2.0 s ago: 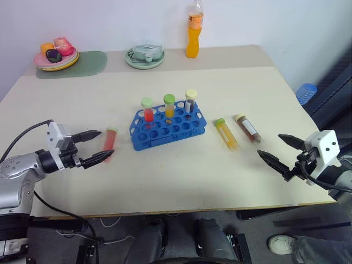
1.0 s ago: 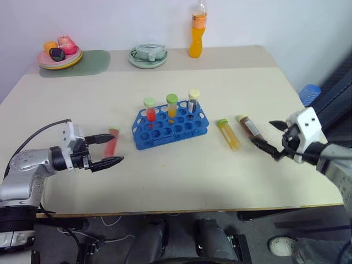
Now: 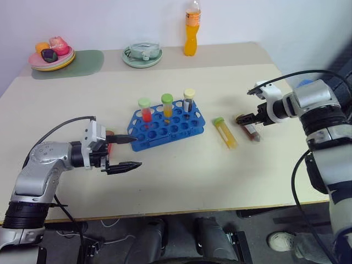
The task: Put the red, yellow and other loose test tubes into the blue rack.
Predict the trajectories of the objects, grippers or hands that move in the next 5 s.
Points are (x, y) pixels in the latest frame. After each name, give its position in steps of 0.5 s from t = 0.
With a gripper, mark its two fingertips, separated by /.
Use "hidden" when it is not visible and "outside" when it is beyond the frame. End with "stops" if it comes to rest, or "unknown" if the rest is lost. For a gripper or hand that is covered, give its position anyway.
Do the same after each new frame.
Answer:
brown test tube with cream cap: (247, 128) (247, 128) (250, 125) (203, 111) (198, 101) (200, 106) (190, 107) (187, 108) (194, 109) (193, 109) (192, 113)
left gripper: (138, 139)/(142, 163) (136, 144)/(142, 168) (135, 144)/(142, 168) (137, 138)/(148, 160) (136, 137)/(146, 158) (135, 140)/(146, 160) (135, 140)/(145, 160) (132, 144)/(143, 164) (132, 142)/(142, 163) (133, 137)/(142, 158) (134, 135)/(144, 157)
right gripper: (236, 121)/(250, 116) (237, 129)/(252, 118) (241, 124)/(252, 117) (196, 113)/(207, 103) (191, 96)/(203, 94) (193, 101)/(205, 100) (183, 103)/(195, 101) (181, 104)/(193, 102) (186, 105)/(199, 103) (186, 105)/(199, 103) (184, 109)/(196, 107)

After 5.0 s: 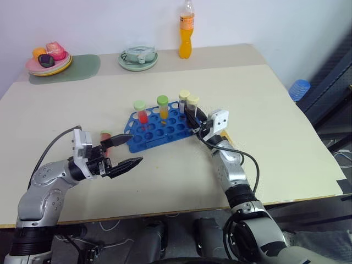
brown test tube with cream cap: (192, 113) (191, 119) (195, 118) (196, 118) (196, 118) (197, 118) (199, 118) (196, 118) stops
yellow test tube with green cap: (222, 133) (222, 133) (224, 133) (224, 133) (228, 132) (235, 144) (210, 144) (170, 112) (168, 106) (169, 115) (172, 113)
left gripper: (134, 135)/(144, 157) (136, 131)/(147, 153) (140, 131)/(151, 152) (146, 132)/(155, 154) (145, 135)/(154, 156) (144, 137)/(153, 157) (141, 137)/(150, 157) (136, 135)/(145, 153) (131, 130)/(141, 147) (127, 131)/(138, 147) (127, 130)/(138, 147)
right gripper: (184, 109)/(196, 107) (181, 112)/(202, 100) (208, 115)/(229, 104) (215, 133)/(232, 125) (218, 129)/(232, 121) (224, 142)/(230, 133) (198, 142)/(205, 131) (159, 107)/(174, 99) (159, 100)/(173, 95) (161, 109)/(174, 105) (164, 107)/(178, 103)

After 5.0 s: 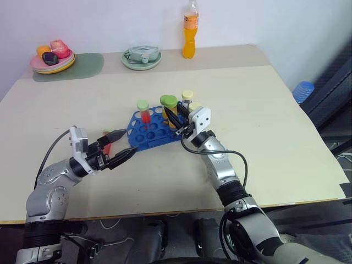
yellow test tube with green cap: (172, 113) (173, 115) (170, 120) (172, 124) (173, 123) (174, 123) stops
left gripper: (127, 130)/(138, 147) (127, 130)/(138, 147) (127, 130)/(138, 147) (126, 130)/(137, 147) (115, 125)/(130, 137) (95, 118)/(114, 118) (106, 125)/(116, 128) (104, 134)/(119, 136) (103, 135)/(119, 137) (100, 135)/(108, 136) (97, 134)/(105, 137)
right gripper: (164, 107)/(178, 103) (164, 109)/(178, 105) (160, 115)/(174, 109) (157, 125)/(176, 107) (172, 139)/(188, 120) (201, 155)/(213, 132) (210, 138)/(223, 113) (210, 134)/(224, 109) (208, 152)/(217, 123) (208, 159)/(215, 128) (206, 160)/(211, 129)

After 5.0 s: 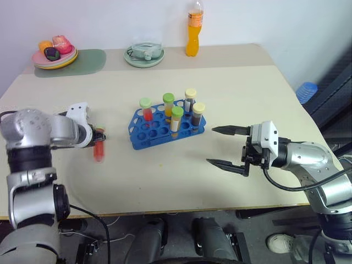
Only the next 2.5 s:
brown test tube with cream cap: (197, 117) (200, 118) (202, 118) stops
yellow test tube with green cap: (175, 122) (179, 122) stops
red test tube with light green cap: (99, 145) (118, 104) (135, 111) (152, 118) (162, 123) (158, 127)
left gripper: (97, 134)/(105, 137) (113, 96)/(128, 99) (130, 104)/(144, 107) (147, 111)/(161, 115) (158, 115)/(172, 122) (159, 108)/(177, 127)
right gripper: (206, 160)/(211, 129) (207, 160)/(212, 130) (213, 160)/(219, 130) (218, 160)/(226, 130) (220, 157)/(230, 129) (218, 155)/(228, 128)

